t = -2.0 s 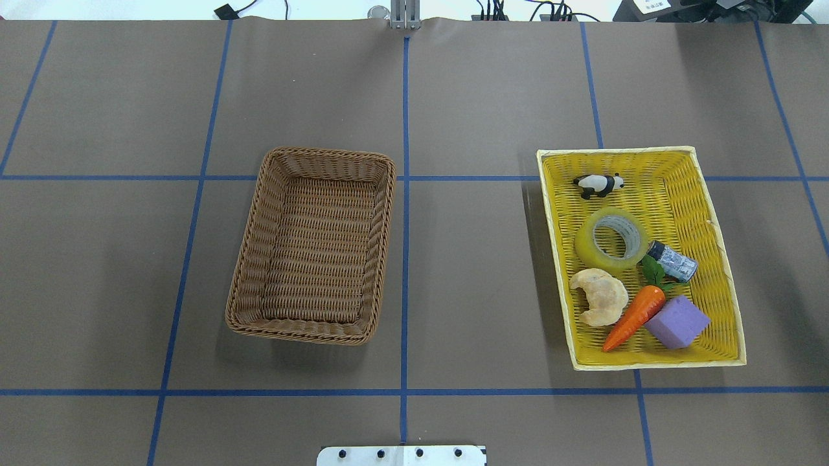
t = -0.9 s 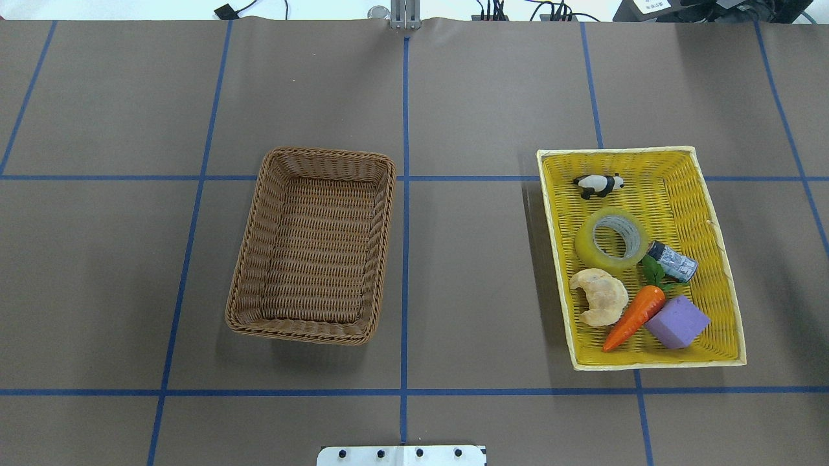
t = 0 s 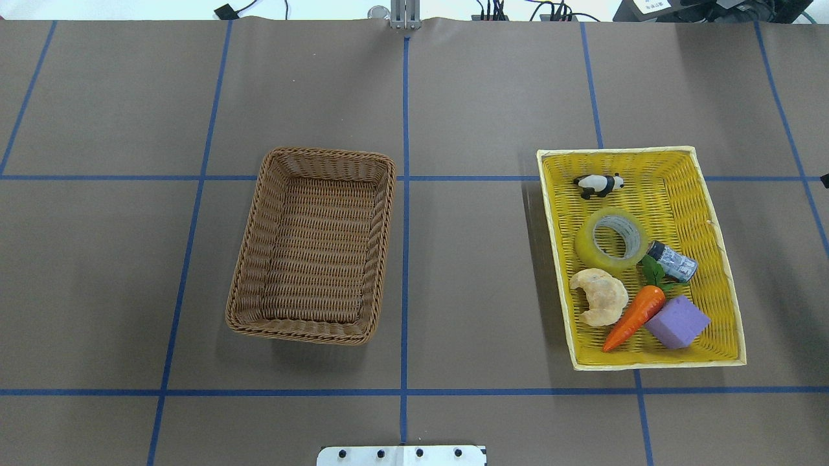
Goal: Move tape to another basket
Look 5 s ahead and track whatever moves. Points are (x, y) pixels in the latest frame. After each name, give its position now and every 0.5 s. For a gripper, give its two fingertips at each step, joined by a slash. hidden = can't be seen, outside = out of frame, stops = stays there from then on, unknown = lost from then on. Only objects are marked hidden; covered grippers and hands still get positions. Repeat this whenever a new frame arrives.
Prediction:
yellow tape roll: (611, 239) (611, 239) (611, 239) (611, 239) (611, 239) (612, 238) (614, 233) (616, 228) (599, 198) (550, 180) (497, 167)
robot's left gripper: outside outside outside outside outside outside outside outside outside outside (17, 133)/(47, 118)
robot's right gripper: (826, 182)/outside (812, 173)/outside (758, 159)/(799, 150) (664, 170)/(705, 163) (618, 204)/(656, 186) (614, 232)/(646, 210) (618, 237)/(638, 223) (629, 220)/(637, 215) (615, 196)/(623, 194) (570, 183)/(580, 184) (515, 175)/(525, 177)

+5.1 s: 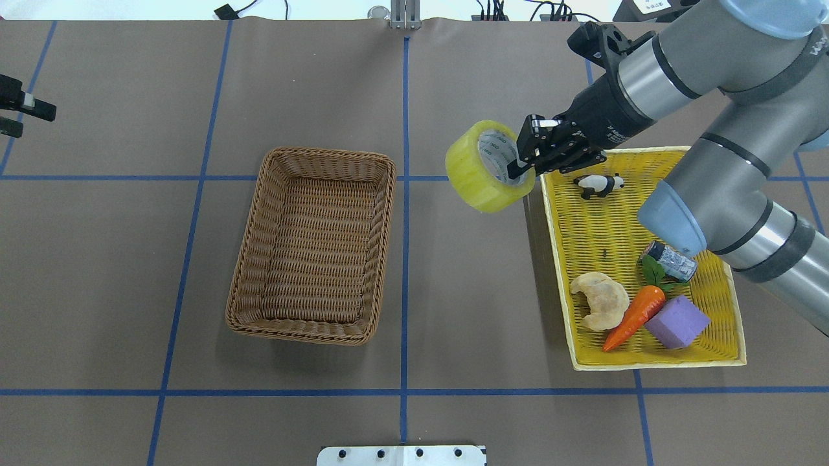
yellow tape roll: (490, 166) (442, 185) (411, 209) (392, 211) (378, 201) (368, 200) (356, 213) (341, 222) (333, 218) (330, 214) (329, 211)
robot's left gripper: (23, 131)/(53, 116) (62, 122)/(93, 105) (135, 137)/(157, 104) (238, 170)/(248, 122) (286, 185)/(284, 122) (317, 204)/(308, 140) (322, 204)/(312, 138) (323, 205)/(313, 139) (323, 205)/(312, 140) (331, 192)/(326, 158) (332, 183)/(330, 168)
robot's right gripper: (509, 175)/(519, 178) (457, 197)/(467, 202) (428, 225)/(438, 231) (404, 229)/(412, 237) (393, 220)/(398, 230) (372, 227)/(376, 240) (361, 241)/(364, 254) (346, 252)/(348, 265) (338, 245)/(341, 259) (334, 242)/(336, 256) (336, 228)/(340, 260)

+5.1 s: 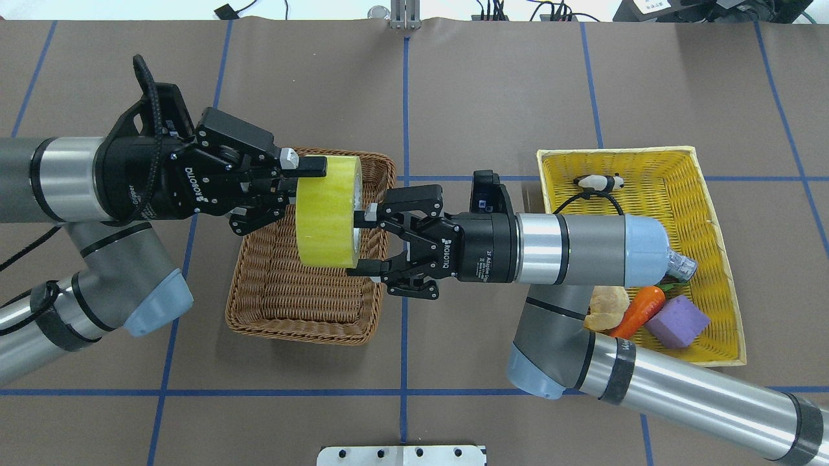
yellow tape roll: (329, 211) (319, 208) (307, 198) (292, 187) (267, 185) (257, 200) (265, 213) (281, 224) (292, 235) (303, 246) (304, 248)
robot's left gripper: (332, 183)/(330, 168) (324, 183)/(322, 168) (317, 192)/(319, 183) (305, 176)/(312, 171) (275, 176)/(285, 173) (281, 197)/(293, 195) (289, 210)/(302, 208) (308, 225)/(320, 224) (321, 240)/(333, 240) (326, 245)/(338, 245) (326, 249)/(337, 249)
robot's right gripper: (339, 222)/(345, 262) (389, 197)/(392, 256) (477, 193)/(485, 227) (556, 179)/(574, 190) (639, 158)/(667, 158) (701, 145)/(737, 135) (754, 156)/(792, 139) (773, 166)/(811, 146) stops

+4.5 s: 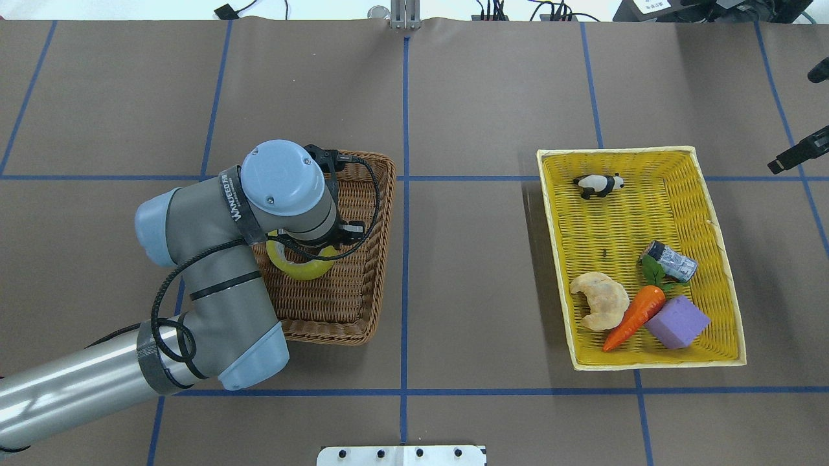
robot's left gripper: (326, 245)/(338, 245) (326, 249)/(337, 249) (318, 248)/(345, 248) (279, 206)/(332, 211) (150, 142)/(202, 158) outside/(14, 126) outside outside outside outside outside
robot's right gripper: (773, 169)/(811, 149) (773, 169)/(812, 150) (774, 170)/(812, 150) (773, 167)/(812, 148) (786, 160)/(828, 142) (809, 157)/outside outside outside stops

